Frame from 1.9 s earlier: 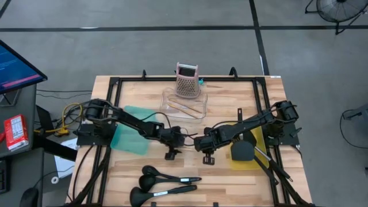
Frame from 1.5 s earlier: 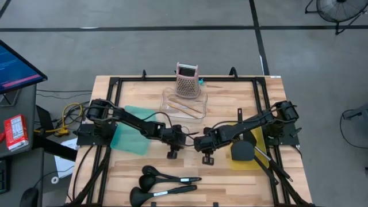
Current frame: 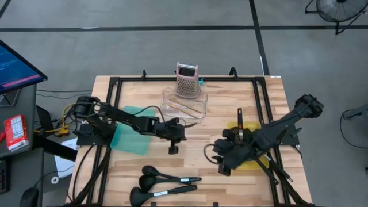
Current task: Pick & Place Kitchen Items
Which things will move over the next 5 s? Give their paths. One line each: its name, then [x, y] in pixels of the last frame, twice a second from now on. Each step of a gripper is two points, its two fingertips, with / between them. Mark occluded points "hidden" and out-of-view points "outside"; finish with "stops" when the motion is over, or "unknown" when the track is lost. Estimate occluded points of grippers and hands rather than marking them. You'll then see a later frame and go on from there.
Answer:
gold metal utensil: [185, 137] [186, 122] [174, 114] [178, 112] [179, 109] [181, 108] [182, 107] [183, 108] [184, 111] stops
robot's left gripper: [186, 138]/[186, 138] [187, 126]/[187, 126] [164, 122]/[164, 122] [168, 117]/[168, 117] [173, 110]/[173, 110] [176, 107]/[176, 107] [178, 109]/[178, 109] [178, 109]/[178, 109] [180, 110]/[180, 112] [175, 106]/[177, 113] [157, 154]/[156, 163]
robot's right gripper: [211, 157]/[212, 150] [218, 164]/[219, 159] [219, 162]/[221, 156] stops

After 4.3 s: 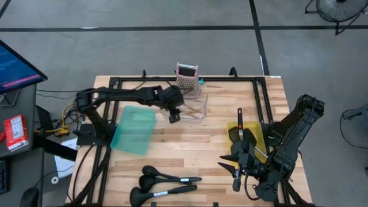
black ladle with steel neck: [158, 194] [158, 194] [158, 194] [158, 194] [158, 194] [157, 190] [157, 175] [157, 161] [155, 143] [150, 122] [146, 106]
black ladle with white label: [164, 181] [164, 181] [164, 181] [164, 181] [164, 181] [164, 181] [164, 183] [163, 185] [163, 187] [163, 189] [163, 190]
robot's left gripper: [179, 106]/[181, 112] [162, 134]/[161, 142] [155, 170]/[154, 178] [158, 183]/[157, 191] [161, 191]/[159, 199] [155, 191]/[154, 197] [158, 190]/[158, 191] [163, 177]/[162, 178] [123, 151]/[120, 153] [146, 134]/[145, 136] [150, 107]/[151, 108]

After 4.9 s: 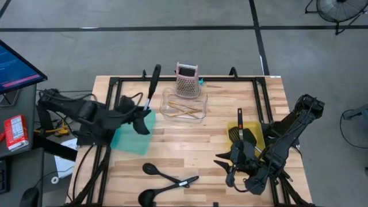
black ladle with steel neck: [147, 105] [143, 110] [139, 116] [136, 120] [136, 120] [136, 120] [136, 120] [140, 122] stops
robot's left gripper: [149, 107]/[150, 108] [142, 113]/[144, 114] [138, 120]/[139, 121] [137, 122]/[139, 123] [137, 121]/[142, 124] [136, 121]/[144, 125] [136, 122]/[144, 126] [138, 115]/[145, 120] [149, 121]/[153, 129] [160, 156]/[160, 166] [164, 172]/[163, 185]

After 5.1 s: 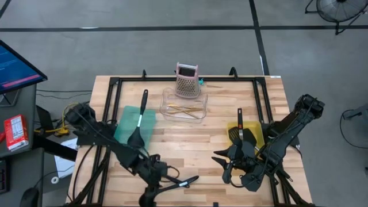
black ladle with white label: [164, 190] [164, 190] [164, 190] [164, 189] [165, 184] [170, 175] [170, 160] [157, 167] [128, 181] [135, 167] [156, 145]
robot's left gripper: [163, 174]/[162, 186] [163, 178]/[162, 191] [165, 179]/[166, 191] [166, 180]/[168, 192] [166, 180]/[167, 183] [171, 174]/[171, 174] [173, 155]/[173, 155] [164, 162]/[164, 162] [135, 181]/[135, 181] [105, 192]/[105, 192] [174, 150]/[174, 150]
robot's right gripper: [212, 157]/[214, 152] [212, 158]/[214, 153] [212, 161]/[214, 156] [213, 162]/[214, 157] [213, 164]/[214, 159] [213, 164]/[214, 159] [212, 163]/[214, 158] [208, 155]/[210, 151] stops

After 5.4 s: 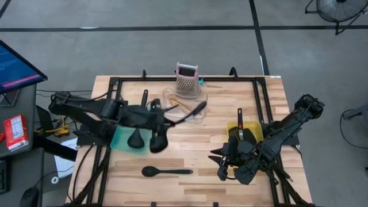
black ladle with white label: [174, 126] [159, 111] [144, 107] [135, 116] [131, 121] stops
robot's left gripper: [175, 123]/[175, 123] [156, 98]/[156, 98] [139, 108]/[139, 108] [132, 114]/[132, 114] [129, 119]/[129, 119] [127, 117]/[131, 121] [130, 119]/[136, 125] [149, 130]/[152, 137] [170, 153]/[168, 162] [183, 165]/[180, 176] [187, 166]/[185, 177]

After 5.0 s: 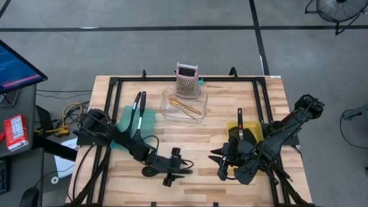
black slotted spoon: [164, 171] [164, 171] [165, 169] [166, 167] [166, 164] [158, 156] [136, 143] [138, 126] [139, 114] [140, 115] [140, 119]
robot's left gripper: [187, 166]/[185, 177] [186, 165]/[185, 175] [186, 167]/[185, 172] [187, 166]/[187, 168] [190, 161]/[190, 164] [180, 149]/[179, 152] [156, 137]/[154, 140] [158, 121]/[158, 124] [152, 93]/[154, 95] [151, 97]/[153, 98] [150, 104]/[152, 105]

